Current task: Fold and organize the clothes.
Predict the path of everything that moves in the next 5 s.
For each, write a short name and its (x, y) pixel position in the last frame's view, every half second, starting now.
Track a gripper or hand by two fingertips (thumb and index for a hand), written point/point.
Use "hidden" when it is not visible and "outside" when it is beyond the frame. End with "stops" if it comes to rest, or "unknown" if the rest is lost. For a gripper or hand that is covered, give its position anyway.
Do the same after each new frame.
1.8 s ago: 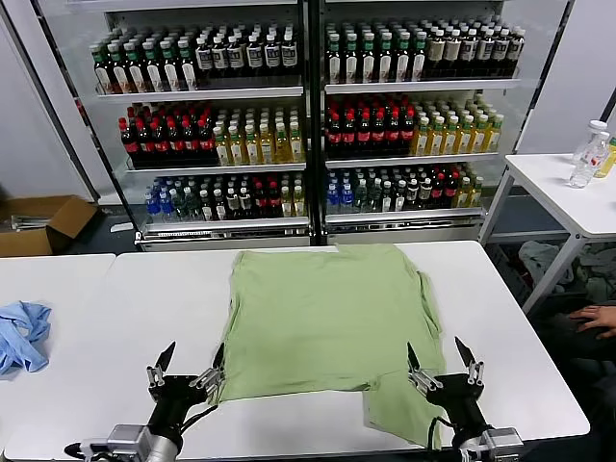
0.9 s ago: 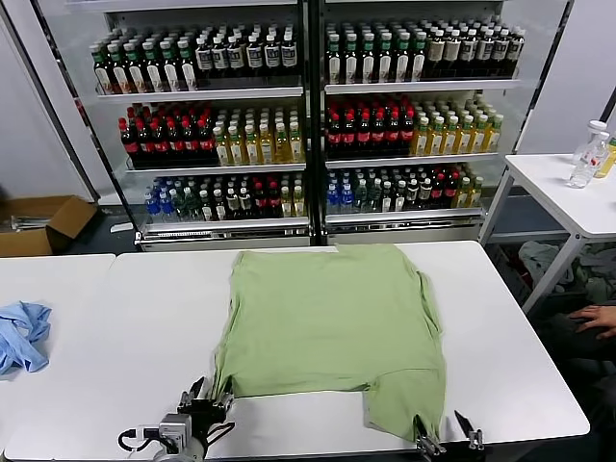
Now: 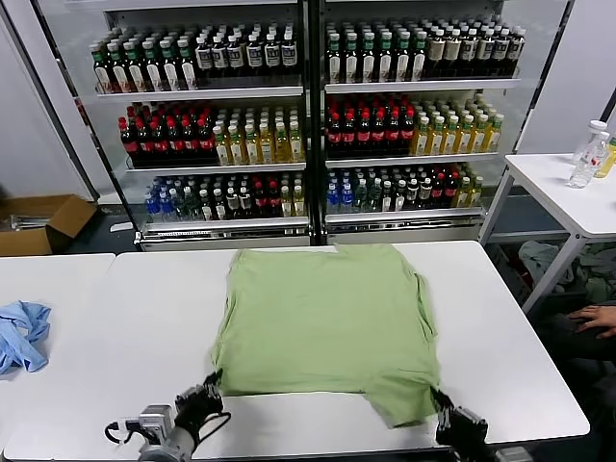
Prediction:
green polo shirt: (329, 325) (327, 314) (326, 303) (324, 294) (324, 294) (325, 298) (327, 316) (325, 340) (318, 349) (312, 356) (311, 355)
robot's left gripper: (220, 366)/(222, 366) (222, 331)/(224, 331) (227, 308)/(229, 308) (215, 309)/(230, 309) (215, 324)/(239, 325) (227, 331)/(230, 331) (224, 354)/(226, 353) (198, 401)/(201, 401) (175, 358)/(202, 358) (189, 310)/(225, 310) (202, 300)/(235, 300)
robot's right gripper: (440, 370)/(437, 370) (440, 315)/(437, 316) (423, 293)/(420, 294) (439, 302)/(416, 308) (442, 327)/(417, 332) (429, 335)/(425, 336) (439, 357)/(436, 358) (447, 388)/(436, 393) (451, 330)/(417, 338) (409, 279)/(377, 283) (380, 271)/(354, 274)

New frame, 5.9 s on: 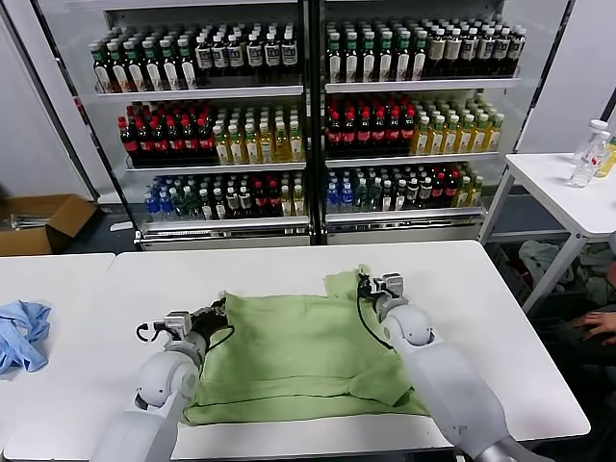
green polo shirt: (308, 353) (310, 353) (313, 366) (313, 375) (313, 375) (313, 375) (312, 375) (256, 371) (246, 368) (248, 365) (254, 367)
robot's left gripper: (224, 298)/(226, 297) (218, 298)/(220, 298) (212, 326)/(214, 326) (212, 350)/(218, 351) (193, 353)/(224, 354) (186, 368)/(225, 366) (204, 370)/(220, 367) (156, 349)/(159, 348) (108, 318)/(111, 317) (221, 323)/(223, 322) (292, 331)/(296, 329)
robot's right gripper: (364, 281)/(362, 281) (385, 271)/(382, 271) (402, 305)/(400, 305) (411, 338)/(398, 340) (430, 342)/(394, 349) (435, 343)/(395, 351) (441, 343)/(400, 351) (442, 336)/(401, 344) stops

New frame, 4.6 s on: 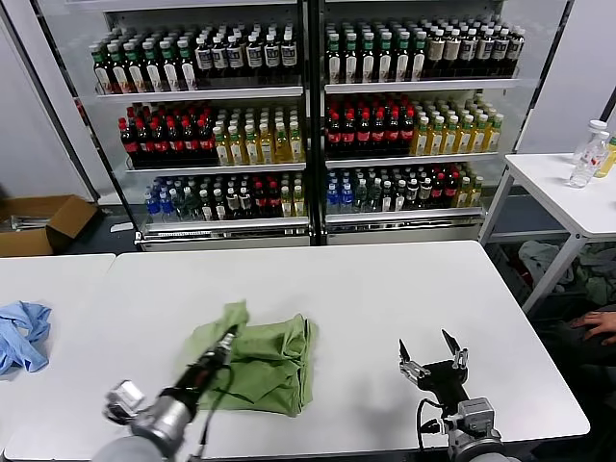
green polo shirt: (248, 365) (256, 368) (260, 367) (263, 367) (264, 367) (258, 367) (253, 367) (253, 367) (258, 366) (246, 365) (169, 360)
human hand: (601, 345)/(583, 337) (601, 345)/(583, 337) (599, 344)/(583, 337) (600, 344)/(583, 337) (601, 345)/(583, 337) (601, 345)/(583, 337) (601, 345)/(583, 337) (601, 345)/(583, 337) (590, 355)/(596, 347) (585, 359)/(602, 351) (601, 345)/(583, 337)
robot's left gripper: (240, 326)/(242, 325) (297, 330)/(305, 327) (228, 336)/(254, 329) (203, 348)/(230, 341) (220, 351)/(228, 348) (211, 344)/(213, 344) (198, 350)/(210, 346) (192, 372)/(223, 362) (211, 371)/(226, 364) (216, 364)/(217, 363) (105, 330)/(107, 329)
robot's right gripper: (441, 335)/(400, 343) (438, 334)/(397, 342) (435, 331)/(396, 337) (438, 329)/(398, 335) (439, 328)/(400, 334) (439, 326)/(400, 333) (439, 325)/(400, 332) (439, 326)/(399, 333) (441, 324)/(401, 331) (443, 321)/(403, 328) (439, 317)/(399, 323)

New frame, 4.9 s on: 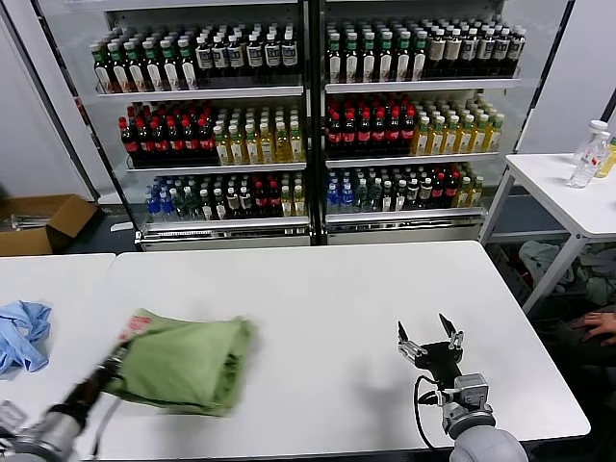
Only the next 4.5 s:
green polo shirt: (180, 364) (123, 346) (211, 344) (283, 343) (290, 346) (292, 346) (310, 339) (344, 326) stops
robot's left gripper: (133, 340)/(134, 338) (108, 305)/(110, 304) (273, 325)/(275, 324) (331, 315)/(348, 316) (251, 318)/(287, 314) (188, 330)/(226, 321) (182, 335)/(222, 326) (189, 334)/(230, 328) (197, 331)/(241, 329) (195, 332)/(241, 331)
robot's right gripper: (439, 318)/(399, 324) (444, 317)/(403, 324) (461, 312)/(417, 318) (456, 312)/(412, 318) (396, 334)/(359, 337) (347, 335)/(323, 335) (360, 322)/(355, 323) (406, 297)/(394, 299) (441, 296)/(403, 303) (451, 313)/(406, 320)

